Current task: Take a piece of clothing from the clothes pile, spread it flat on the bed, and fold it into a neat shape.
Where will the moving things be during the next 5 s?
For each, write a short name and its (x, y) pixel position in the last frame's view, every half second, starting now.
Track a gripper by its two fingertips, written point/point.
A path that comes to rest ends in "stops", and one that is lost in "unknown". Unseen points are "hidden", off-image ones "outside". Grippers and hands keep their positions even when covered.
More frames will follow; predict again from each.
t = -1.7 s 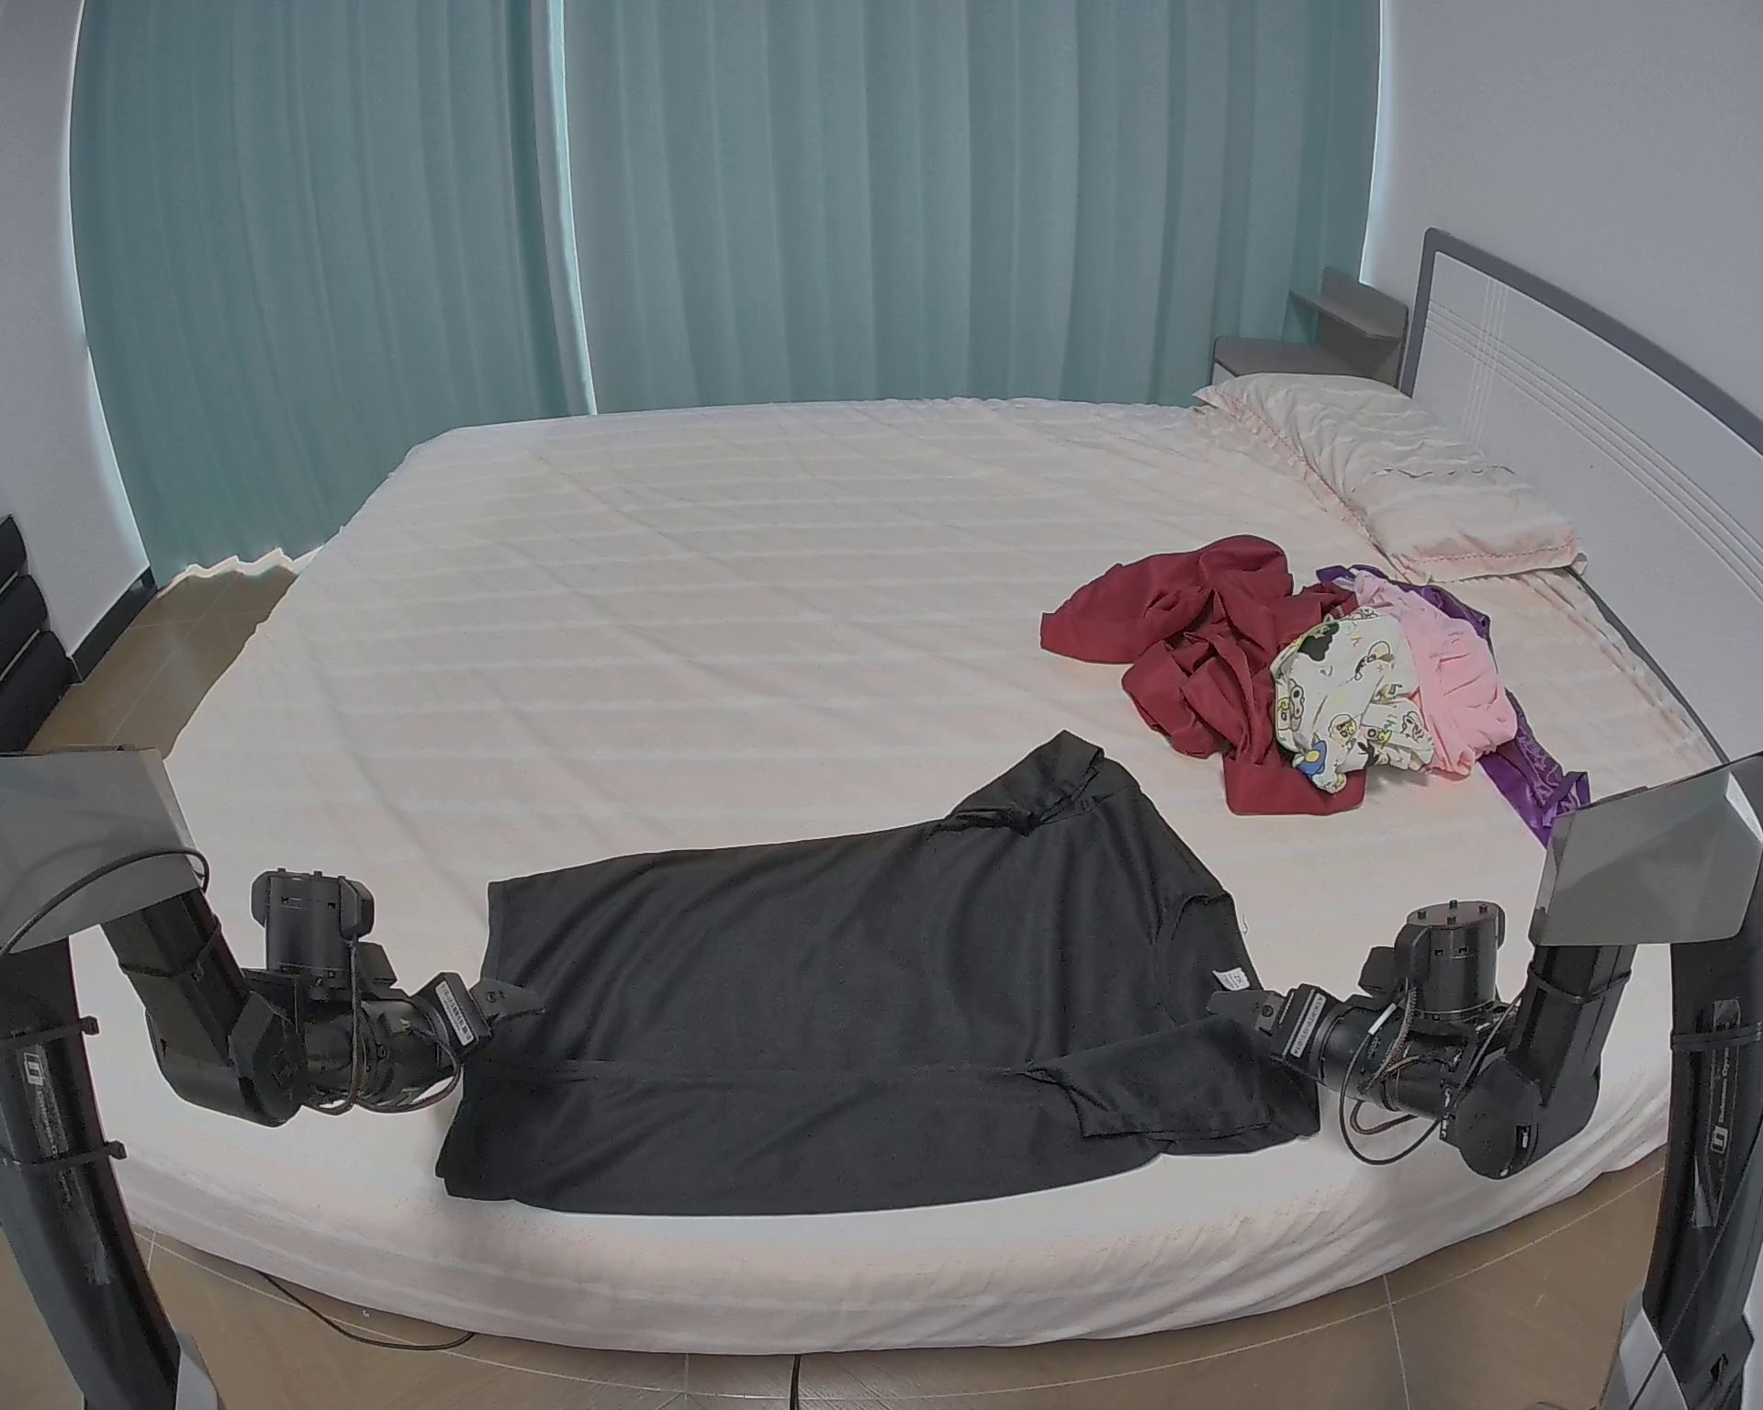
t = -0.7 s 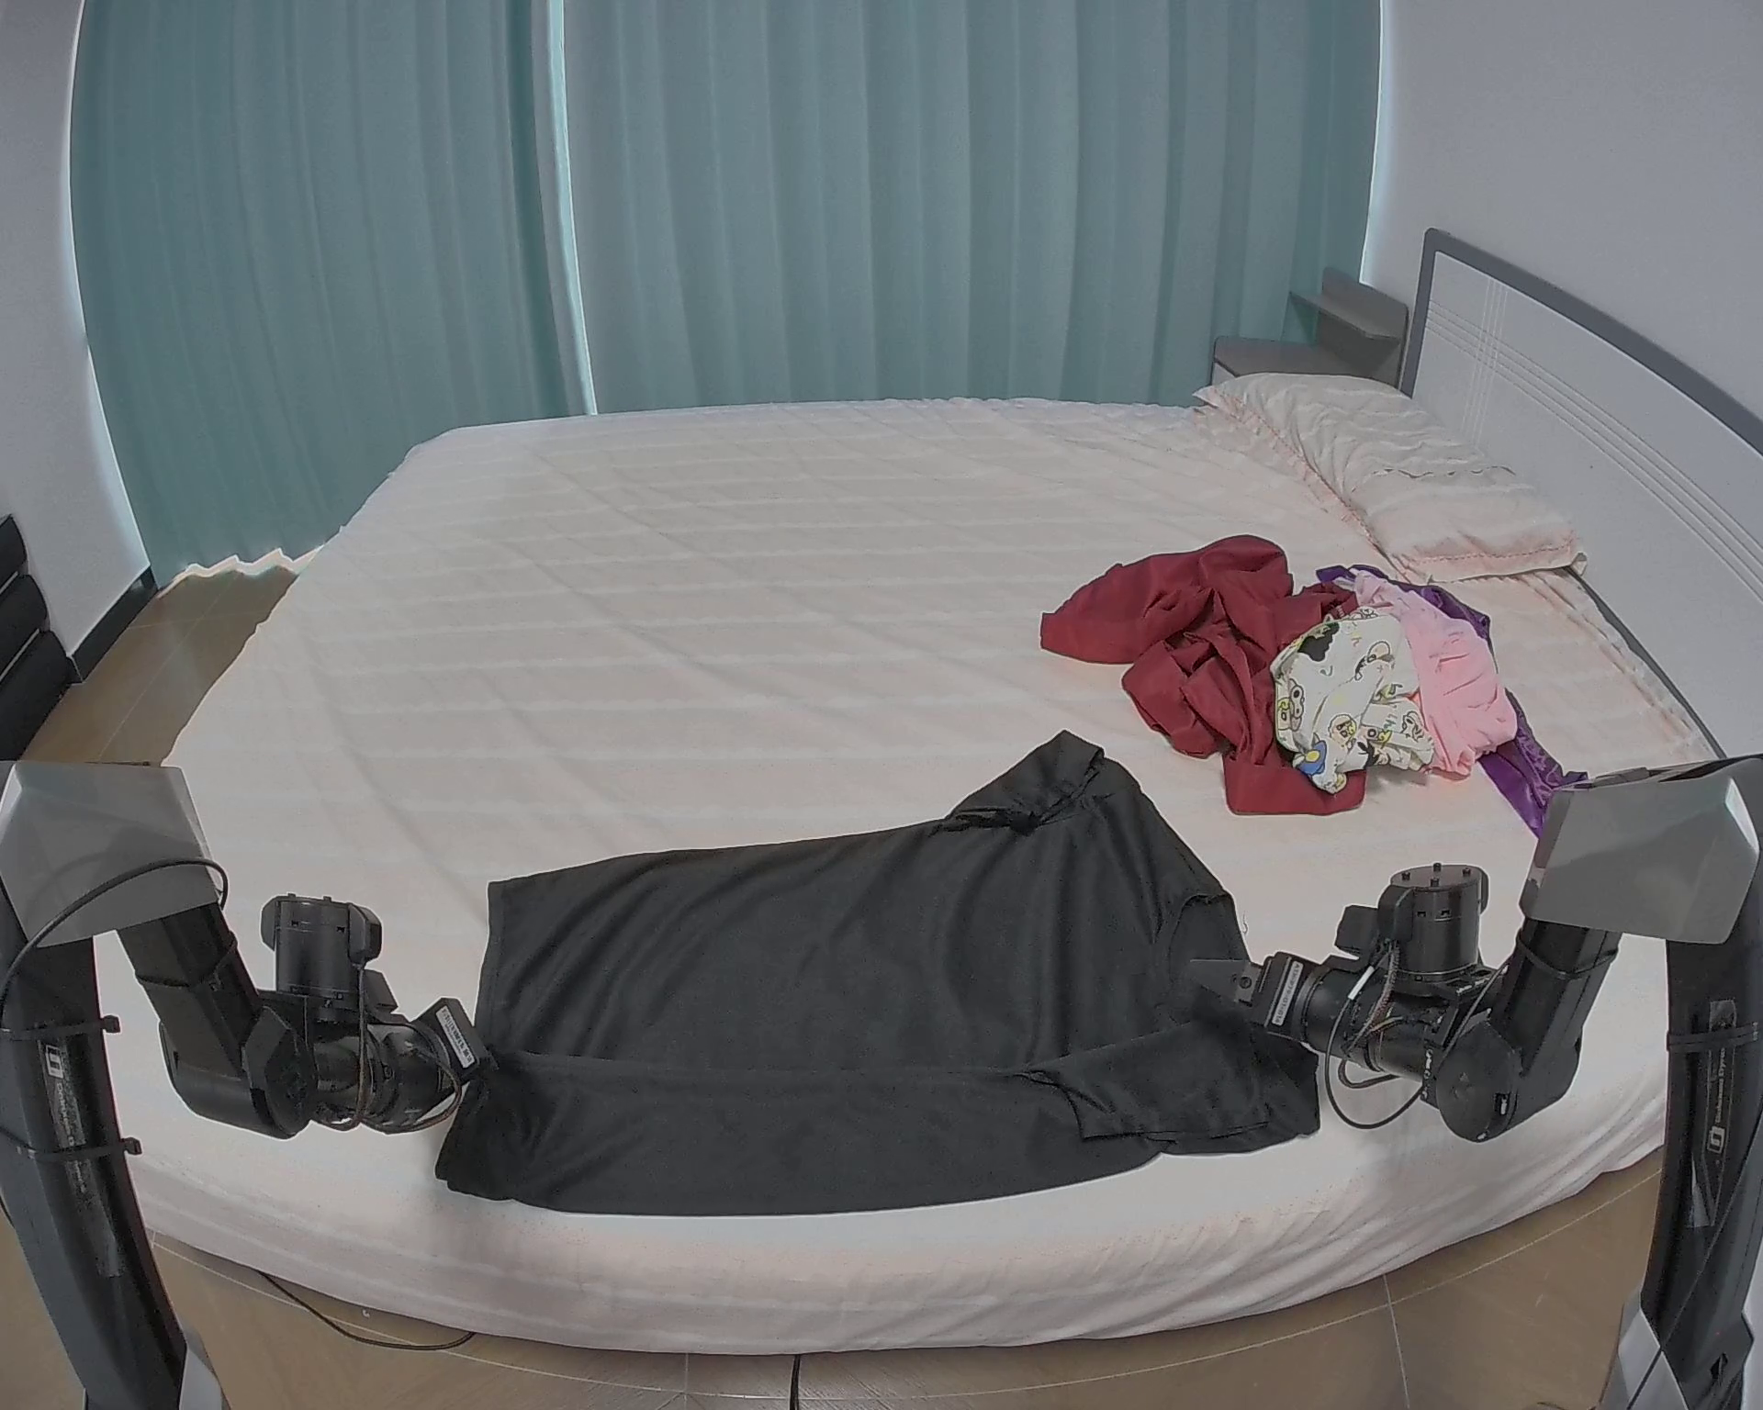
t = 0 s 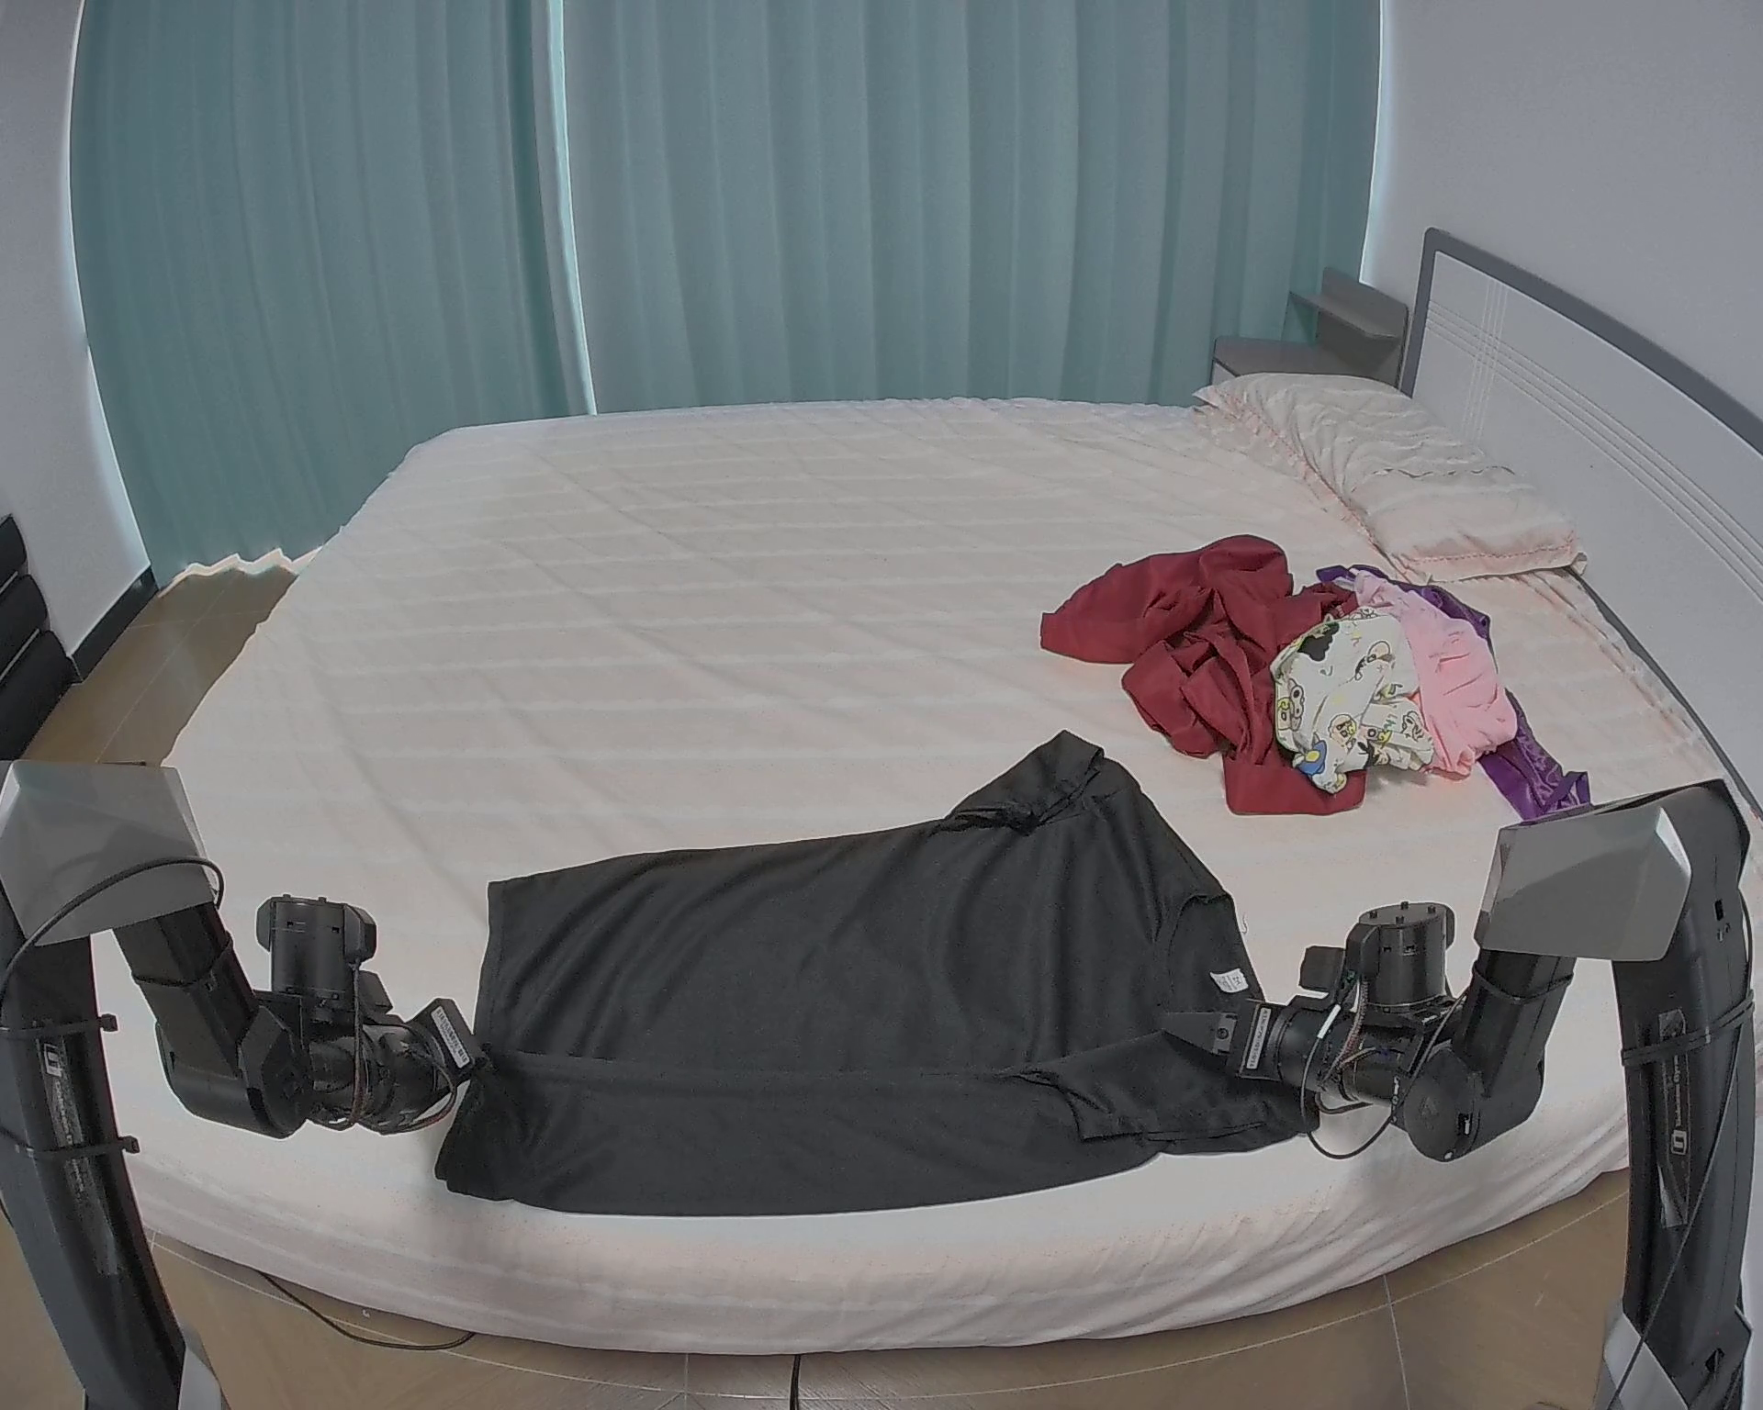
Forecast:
robot's left gripper: (480, 1066)/(485, 1062) (472, 1070)/(477, 1067) (467, 1078)/(471, 1074) (433, 1104)/(508, 1047) (434, 1083)/(495, 1007) (426, 1068)/(484, 988) stops
robot's right gripper: (1170, 1015)/(1241, 1026) (1213, 991)/(1217, 991) (1212, 963)/(1216, 964) (1179, 958)/(1244, 971) (1221, 919)/(1282, 981) (1162, 991)/(1231, 1070) (1173, 995)/(1240, 1074) (1169, 1009)/(1237, 1083) (1183, 1032)/(1224, 1074) (1212, 1056)/(1216, 1060) (1185, 1008)/(1256, 1078)

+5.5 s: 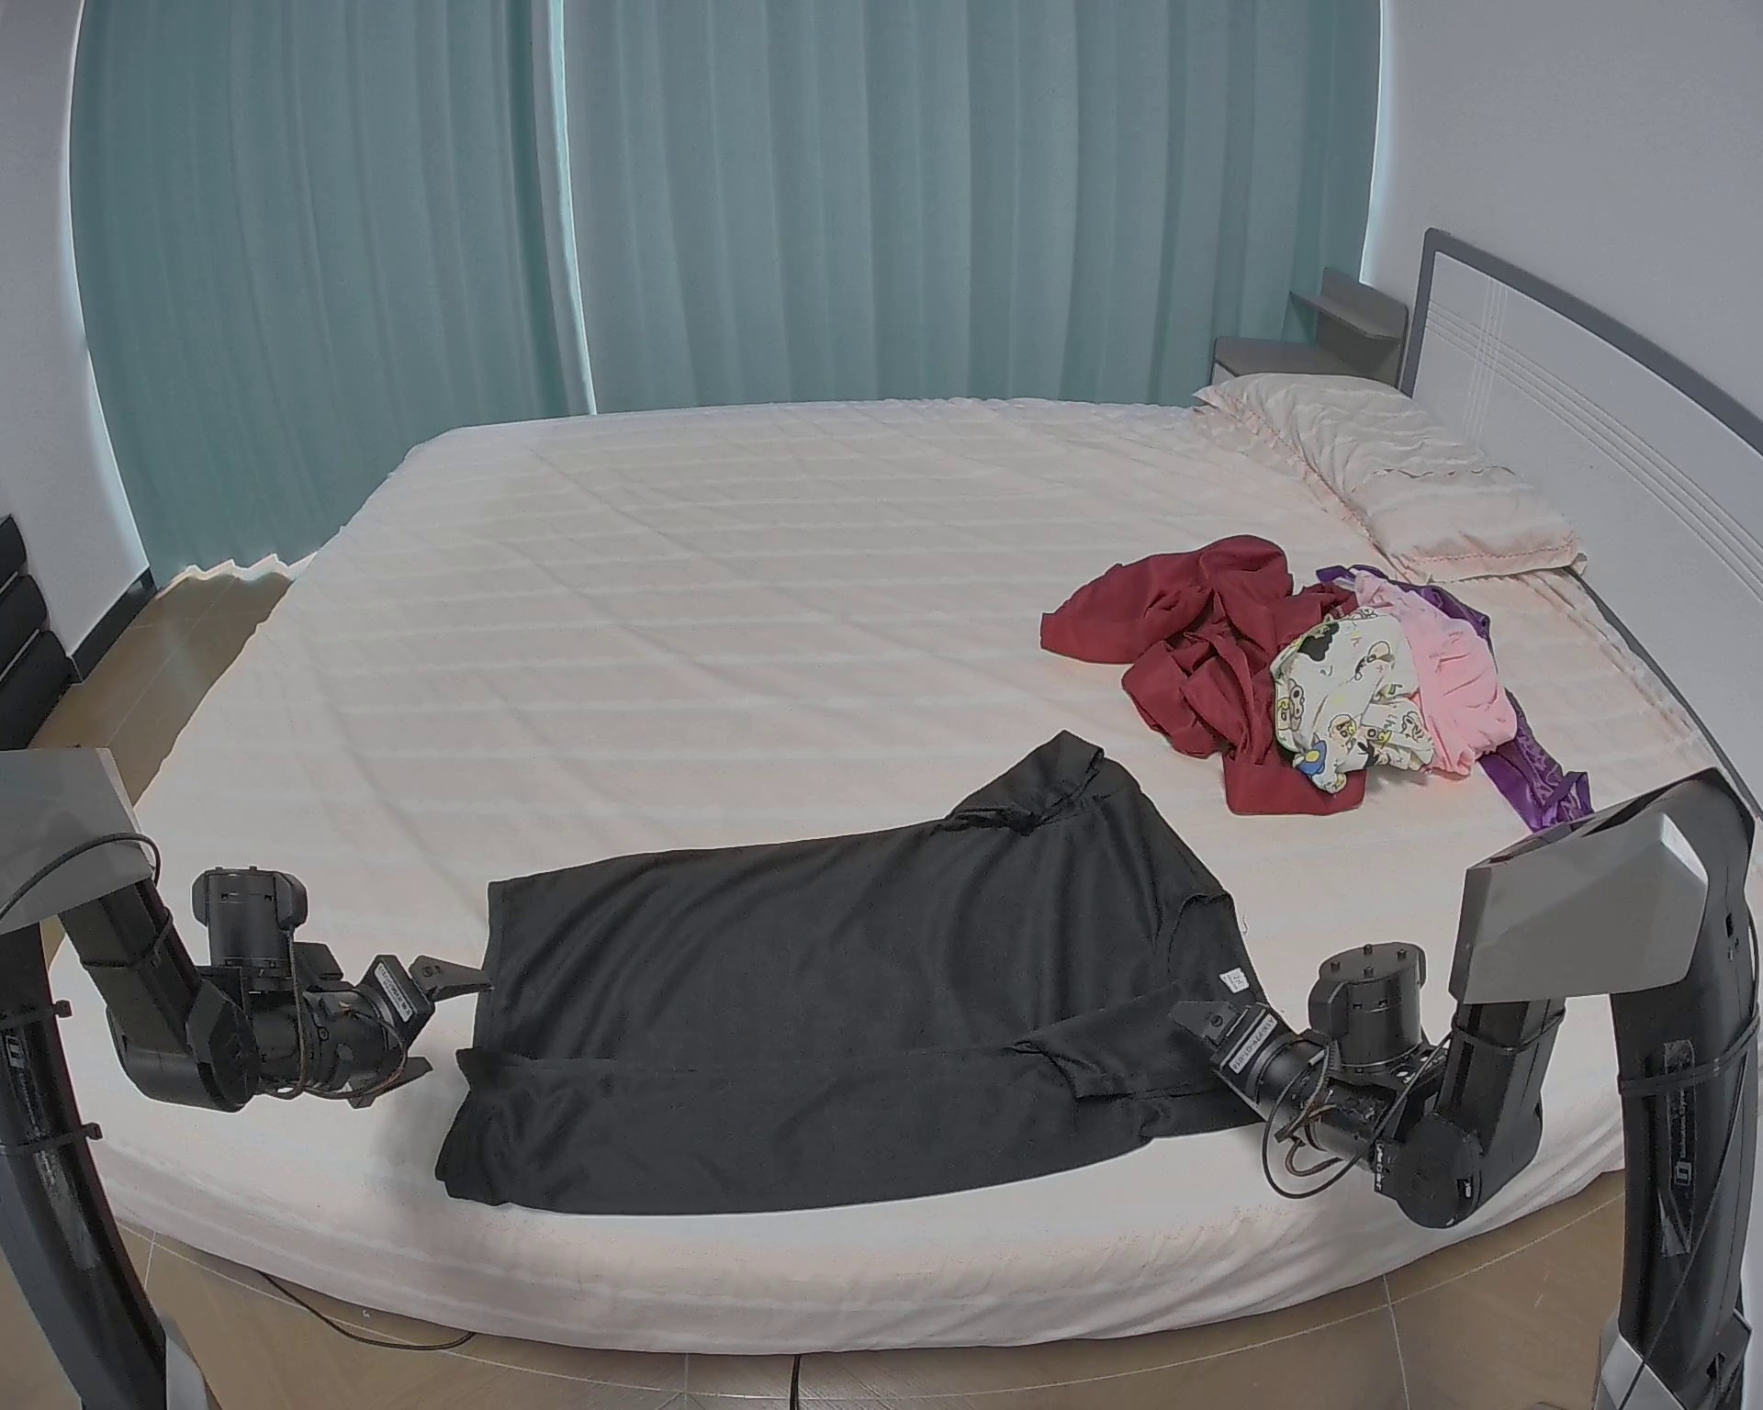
black T-shirt: (887, 1005) (887, 1005) (887, 1005) (888, 1005) (890, 1005) (890, 1008) (890, 1008) (889, 1007) (887, 1003) (887, 1029) (887, 1063)
robot's right gripper: (1181, 1009)/(1252, 1078) (1213, 1043)/(1217, 1047) (1227, 1034)/(1231, 1037) (1236, 1055)/(1240, 1059) (1230, 1056)/(1235, 1060) (1200, 1055)/(1284, 1112) (1192, 995)/(1269, 1056) (1215, 1005)/(1221, 1009) (1233, 974)/(1240, 980) (1222, 940)/(1287, 1003) (1236, 952)/(1301, 1015)

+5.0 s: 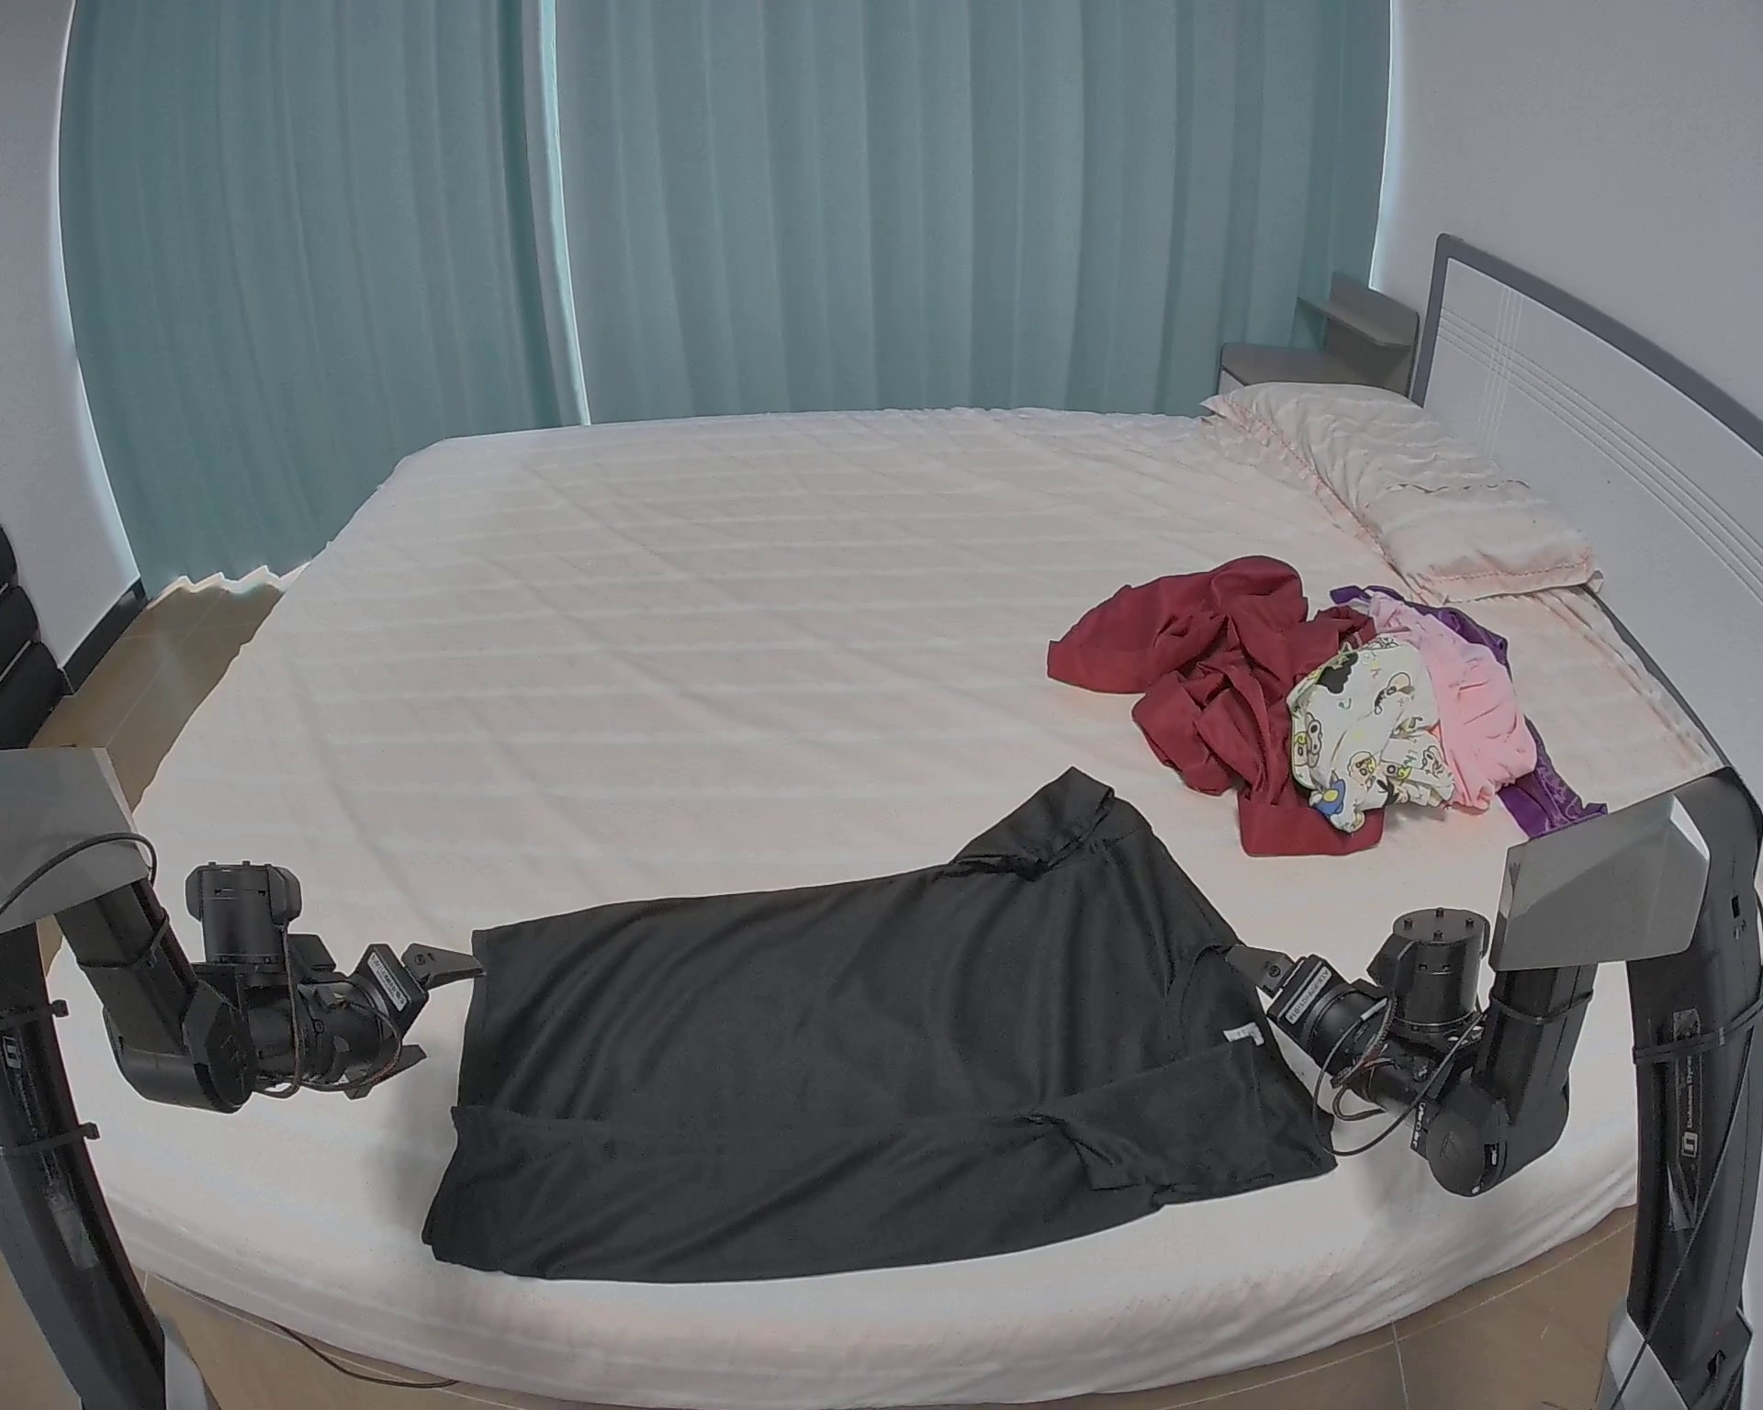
black T-shirt: (887, 1063) (861, 1082) (834, 1101) (829, 1104) (829, 1104) (829, 1104) (826, 1103) stops
robot's left gripper: (420, 1050)/(476, 968) (418, 1050)/(474, 968) (415, 1037)/(471, 956) (389, 976)/(453, 900) (391, 959)/(469, 903) (405, 984)/(485, 937) (434, 959)/(439, 957) (416, 912)/(420, 908) (404, 916)/(407, 912) stops
robot's right gripper: (1236, 952)/(1301, 1015) (1236, 955)/(1301, 1018) (1236, 955)/(1301, 1018) (1234, 964)/(1299, 1026) (1230, 984)/(1297, 1045) (1215, 1000)/(1285, 1058) (1206, 992)/(1277, 1048) (1158, 923)/(1242, 972) (1082, 841)/(1174, 863) (1040, 841)/(1130, 856) (1075, 857)/(1097, 862)

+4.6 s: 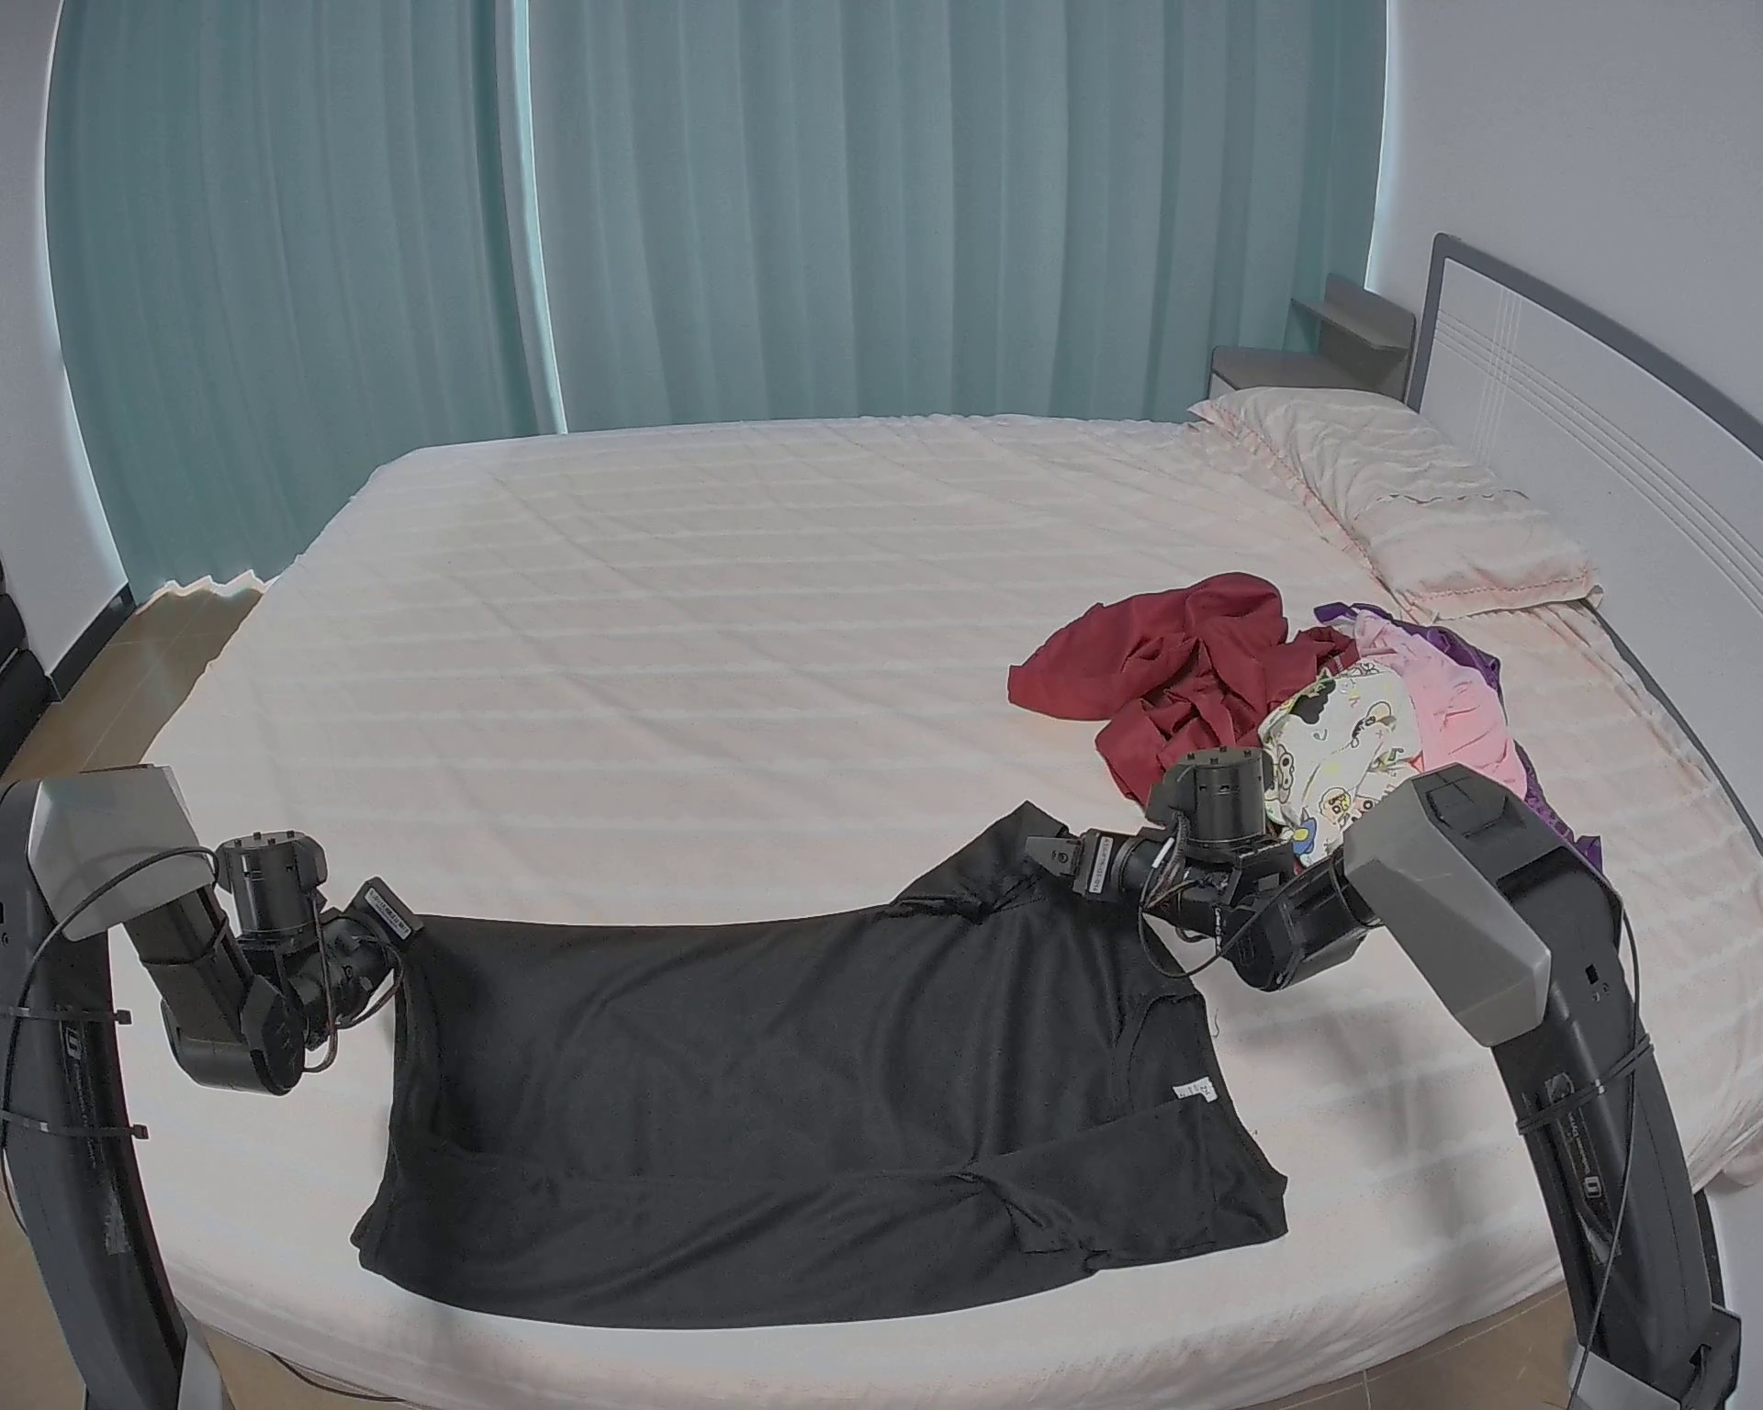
black T-shirt: (815, 1099) (815, 1096) (813, 1090) (813, 1088) (813, 1088) (813, 1092) (813, 1110) (813, 1119) (802, 1096) (799, 1104) (821, 1146)
robot's left gripper: (404, 923)/(408, 919) (402, 918)/(405, 914) (390, 907)/(393, 902) (377, 900)/(380, 895) (377, 900)/(380, 896) (359, 917)/(362, 913) (369, 949)/(372, 946) (358, 955)/(361, 952) (334, 913)/(337, 909) (324, 936)/(327, 932) (334, 1018)/(339, 1016)
robot's right gripper: (1037, 841)/(1126, 856) (1087, 853)/(1094, 855) (1101, 831)/(1107, 832) (1113, 828)/(1119, 830) (1124, 838)/(1130, 840) (1135, 856)/(1142, 858) (1149, 890)/(1155, 891) (1153, 892)/(1159, 893) (1142, 868)/(1148, 869) (1154, 889)/(1161, 889) (1182, 975)/(1189, 976)

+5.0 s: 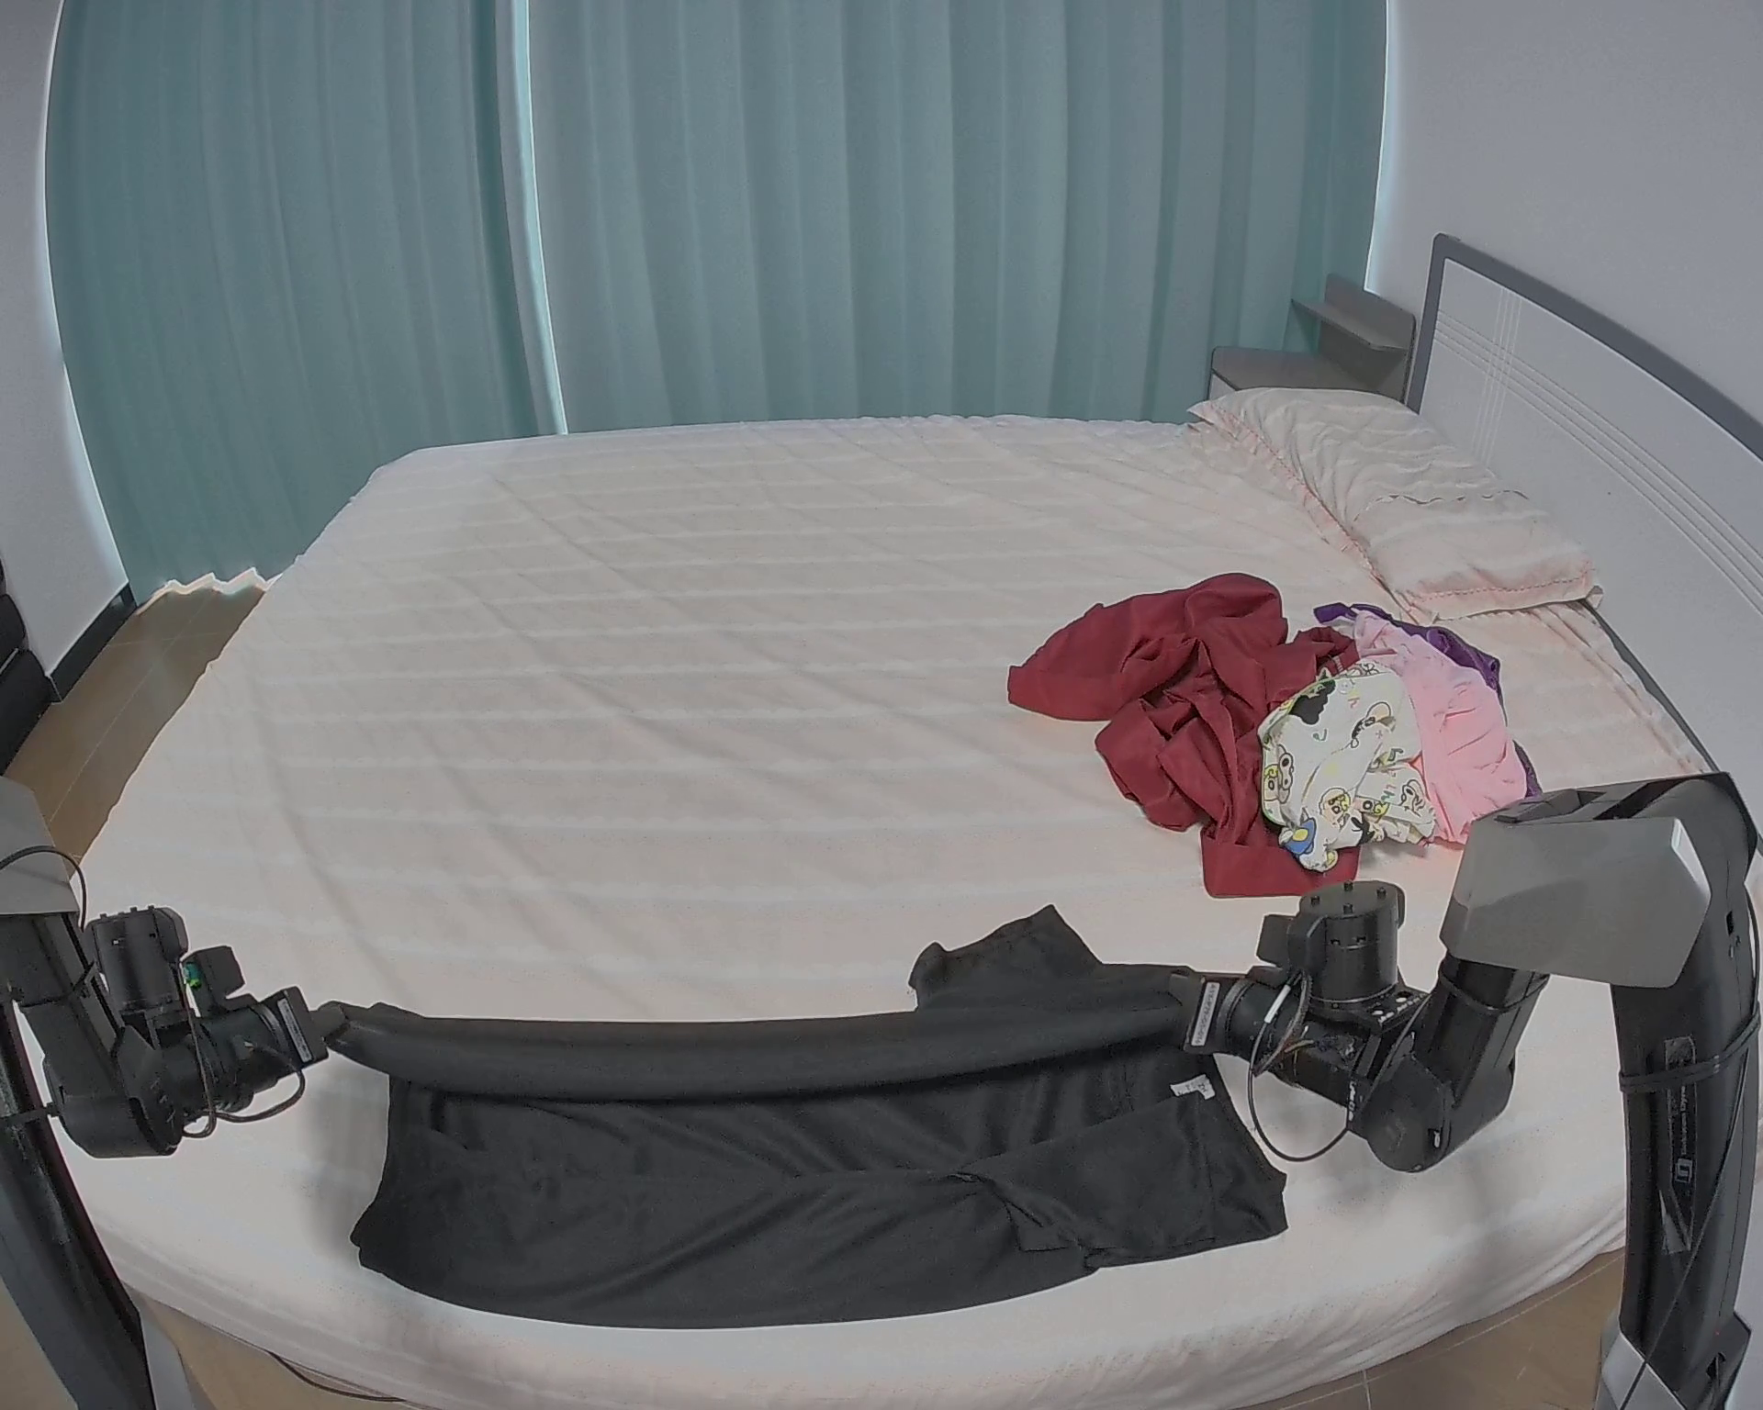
robot's left gripper: (334, 1018)/(339, 1016) (353, 1121)/(369, 1116) (290, 1125)/(348, 1072) (342, 1060)/(370, 963) (360, 1065)/(389, 972) (361, 1074)/(391, 980) (361, 1074)/(391, 981) (362, 1084)/(396, 995) (363, 1087)/(398, 998) (363, 1088)/(398, 1000) (338, 1101)/(383, 1018)
robot's right gripper: (1182, 975)/(1189, 976) (1176, 1054)/(1212, 1053) (1154, 1019)/(1249, 1026) (1065, 1021)/(1152, 1031) (1053, 1022)/(1136, 1027) (1121, 1054)/(1125, 1054) (1146, 1064)/(1151, 1064) (1172, 1100)/(1177, 1099) (1182, 1123)/(1187, 1122) (1143, 1127)/(1231, 1110) (1159, 1068)/(1246, 1105)

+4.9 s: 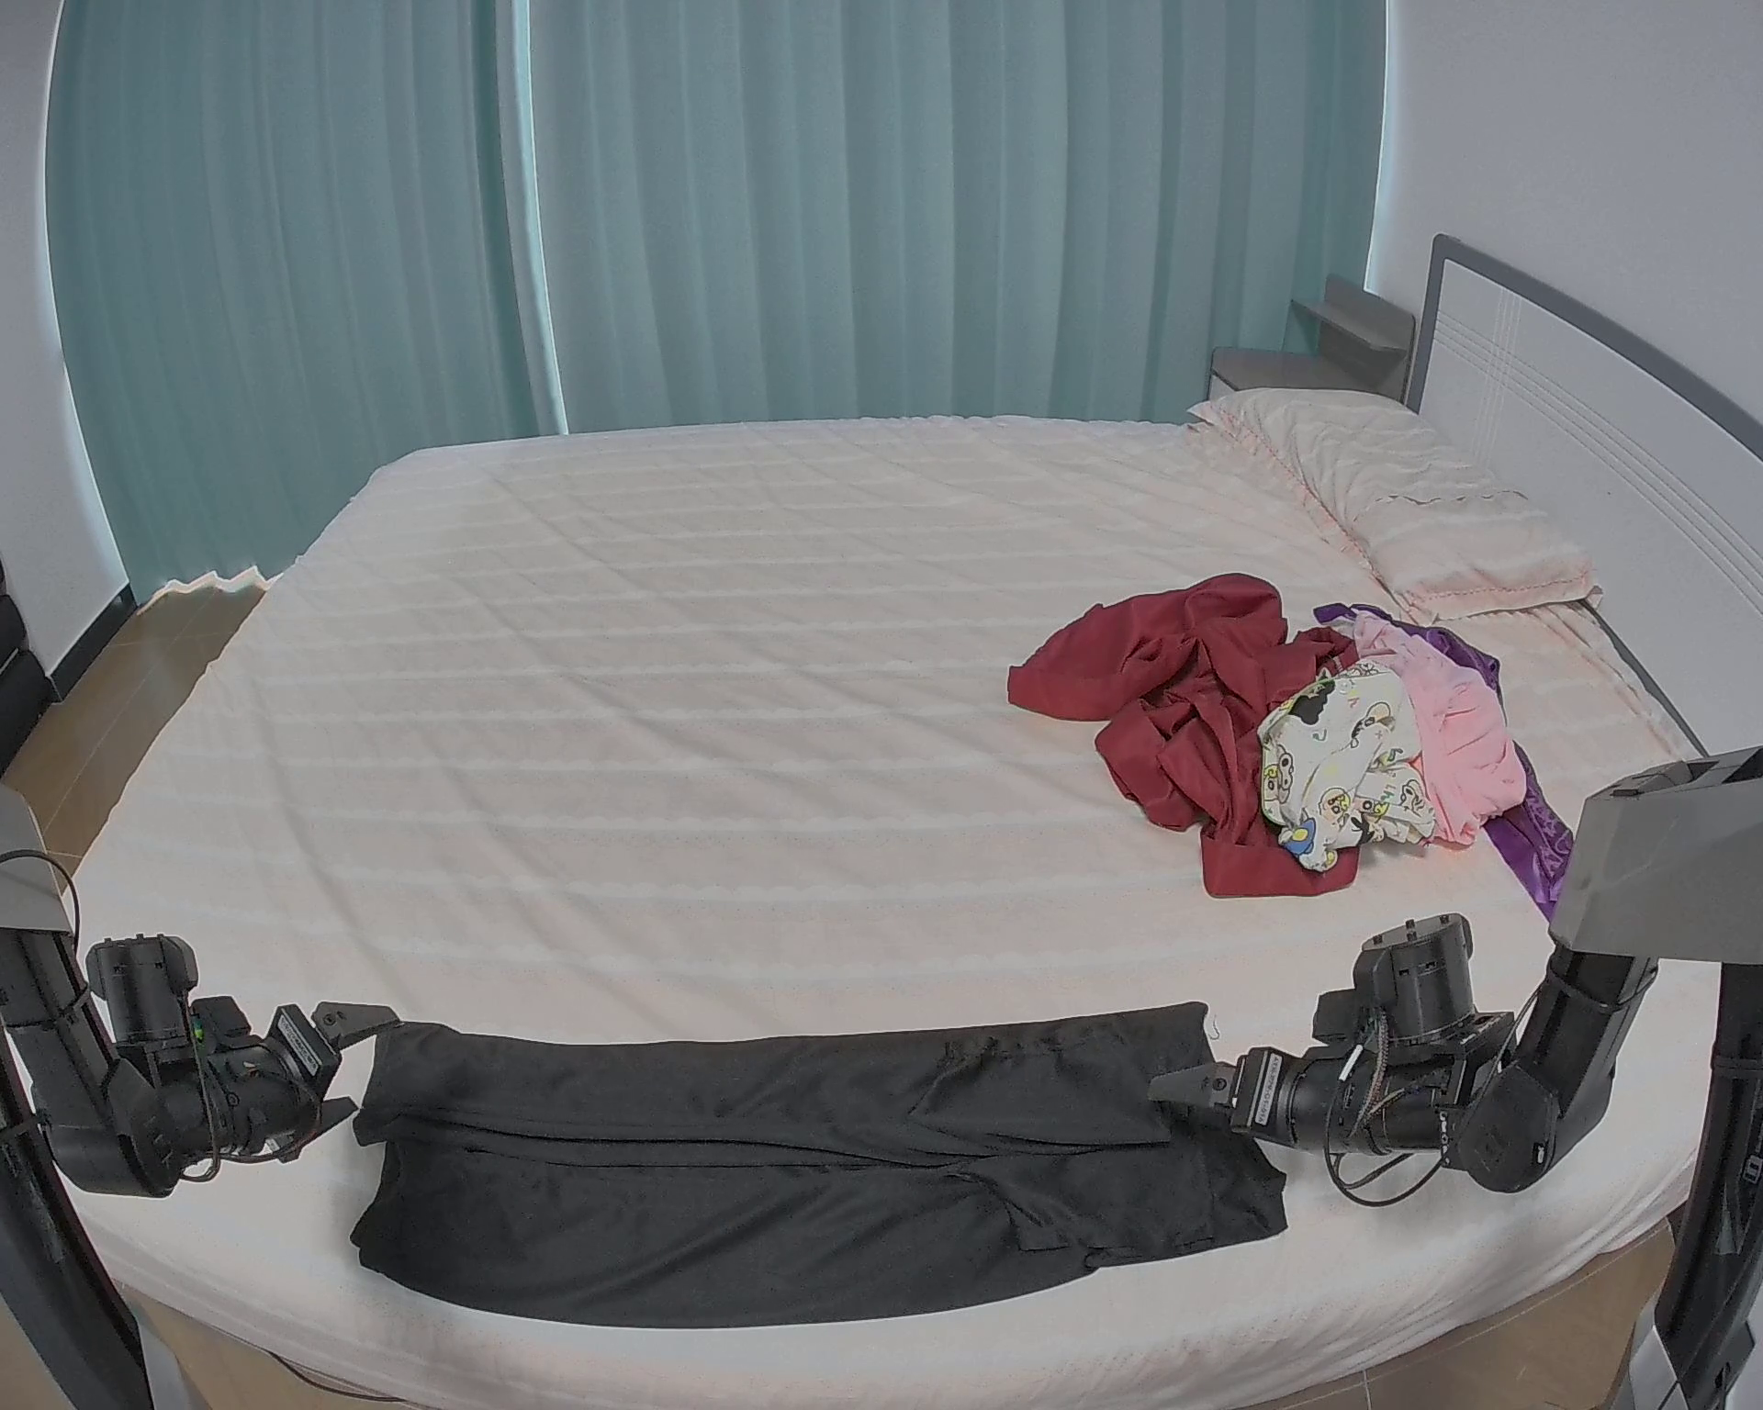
robot's left gripper: (351, 1102)/(393, 1019) (331, 1093)/(379, 1011) (334, 1098)/(381, 1017) (335, 1098)/(380, 1014) (333, 1097)/(379, 1013) (334, 1097)/(380, 1013) (326, 1069)/(373, 986) (343, 1044)/(407, 981) (365, 1058)/(430, 995) (399, 1022)/(405, 1017) (388, 999)/(391, 995)
robot's right gripper: (1156, 1085)/(1246, 1114) (1167, 1047)/(1250, 1089) (1135, 1016)/(1216, 1058) (1135, 1015)/(1192, 1045) (1172, 1007)/(1176, 1009) (1178, 987)/(1182, 990) (1157, 981)/(1205, 1012) (1146, 983)/(1216, 1026) stops

